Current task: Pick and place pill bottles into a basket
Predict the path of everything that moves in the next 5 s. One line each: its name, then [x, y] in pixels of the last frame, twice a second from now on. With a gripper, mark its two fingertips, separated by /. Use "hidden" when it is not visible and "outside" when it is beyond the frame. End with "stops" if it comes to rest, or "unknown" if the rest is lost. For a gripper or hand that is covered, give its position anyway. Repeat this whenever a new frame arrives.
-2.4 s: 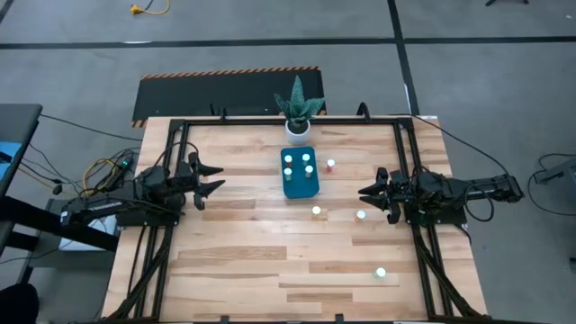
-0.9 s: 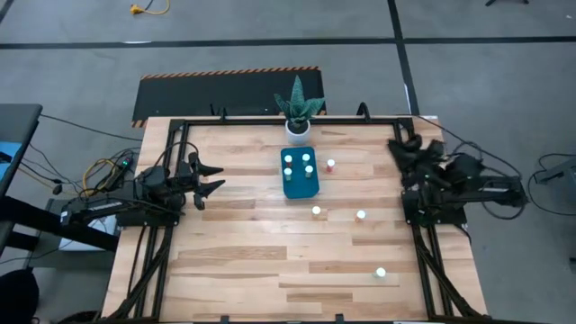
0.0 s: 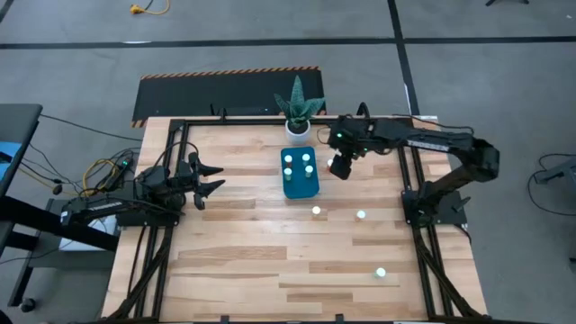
robot's right gripper: [334, 161]/[339, 151] [330, 169]/[334, 152] [331, 170]/[335, 153] [325, 171]/[328, 157] [327, 170]/[329, 161] [329, 166]/[330, 161] [322, 167]/[323, 161] [303, 187]/[303, 181] [295, 189]/[294, 184] [292, 192]/[292, 186] [288, 191]/[288, 179]

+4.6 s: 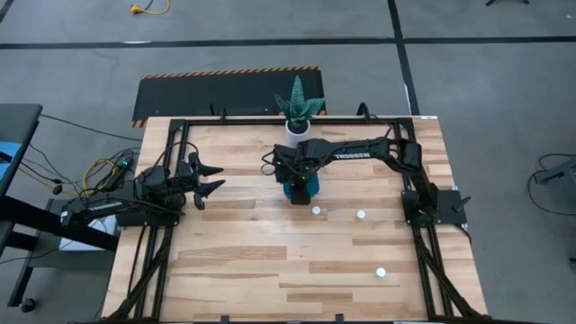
yellow pill bottle with white cap: [316, 213] [316, 213] [316, 213] [316, 213] [316, 213] [316, 213] hidden hidden [391, 147] hidden hidden
robot's right gripper: [292, 192]/[292, 186] [286, 190]/[285, 175] [302, 180]/[301, 164] [317, 206]/[320, 190] [318, 219]/[319, 203] [313, 218]/[315, 204] [307, 206]/[308, 204] [301, 176]/[301, 176] [342, 153]/[342, 152] [373, 152]/[383, 151] [374, 141]/[391, 143]

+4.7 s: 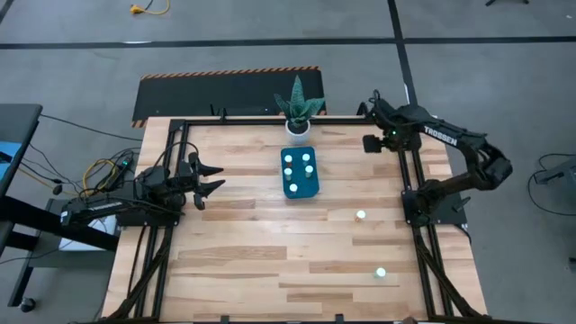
yellow pill bottle with white cap: hidden hidden hidden hidden hidden hidden hidden [319, 158] [296, 170] [268, 172] [256, 162]
robot's left gripper: [224, 171]/[225, 181] [224, 171]/[225, 181] [224, 171]/[225, 181] [224, 171]/[225, 181] [224, 171]/[225, 181] [224, 171]/[225, 181] [224, 171]/[225, 181] [224, 170]/[225, 180] [214, 154]/[215, 161] [211, 148]/[209, 152] [225, 150]/[224, 157]
robot's right gripper: [377, 151]/[393, 150] [377, 142]/[394, 145] [378, 151]/[393, 155] [384, 150]/[397, 157] [386, 154]/[394, 158] [382, 153]/[386, 155] [349, 148]/[354, 147] [321, 163]/[324, 159] [298, 178]/[300, 172] [267, 181]/[270, 175] [257, 168]/[260, 163]

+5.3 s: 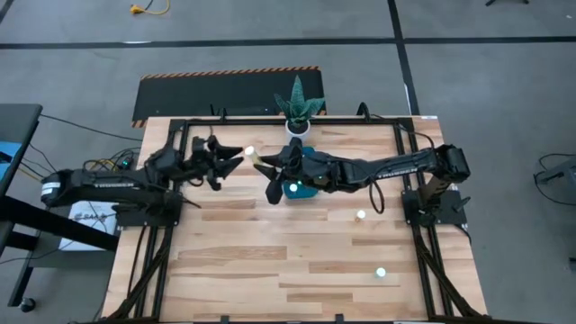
yellow pill bottle with white cap: [254, 157] [255, 154] [255, 152] [255, 152] [267, 161] [281, 171] [293, 175] [305, 179] [309, 182] stops
robot's left gripper: [242, 148]/[243, 157] [253, 142]/[253, 152] [253, 144]/[253, 151] [253, 146]/[253, 149] [256, 149]/[257, 152] [283, 170]/[284, 173] [308, 178]/[308, 182] stops
robot's right gripper: [255, 163]/[258, 158] [255, 163]/[258, 158] [255, 161]/[258, 156] [254, 166]/[258, 157] [290, 164]/[301, 147] [322, 148]/[336, 131] [324, 156]/[338, 139] stops

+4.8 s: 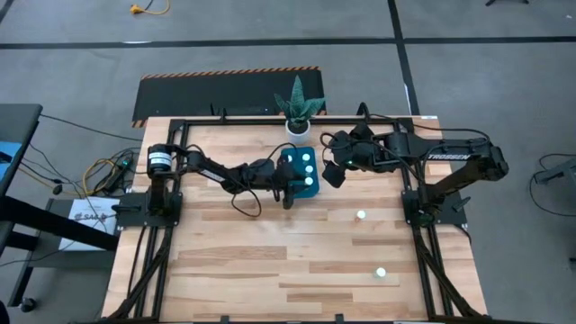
robot's left gripper: [309, 179]/[310, 185] [309, 179]/[310, 185] [309, 178]/[310, 187] [310, 171]/[312, 180] [286, 154]/[287, 165] [247, 164]/[246, 174] [233, 178]/[232, 186] [228, 180]/[227, 188] [229, 184]/[230, 191] stops
robot's right gripper: [325, 161]/[338, 143] [325, 160]/[338, 142] [326, 160]/[339, 142] [327, 163]/[339, 145] [353, 203]/[364, 185] [364, 220]/[373, 203] [361, 219]/[371, 203] [359, 220]/[368, 204] [357, 221]/[364, 206] [354, 216]/[356, 211] [354, 211]/[354, 209]

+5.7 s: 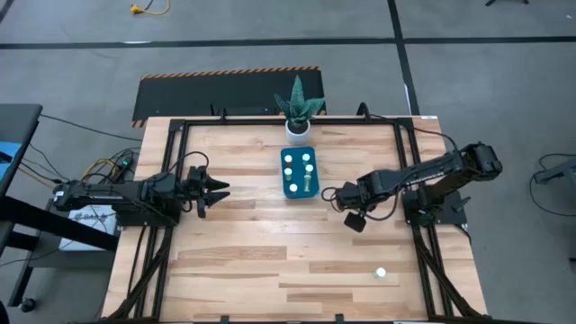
robot's right gripper: [354, 218]/[364, 200] [358, 222]/[366, 208] [355, 219]/[358, 214] [342, 212]/[344, 207] [308, 175]/[311, 169] [299, 171]/[301, 165] [301, 174]/[303, 168] [295, 177]/[298, 169] [302, 183]/[304, 172] [347, 236]/[352, 224] [374, 257]/[382, 244]

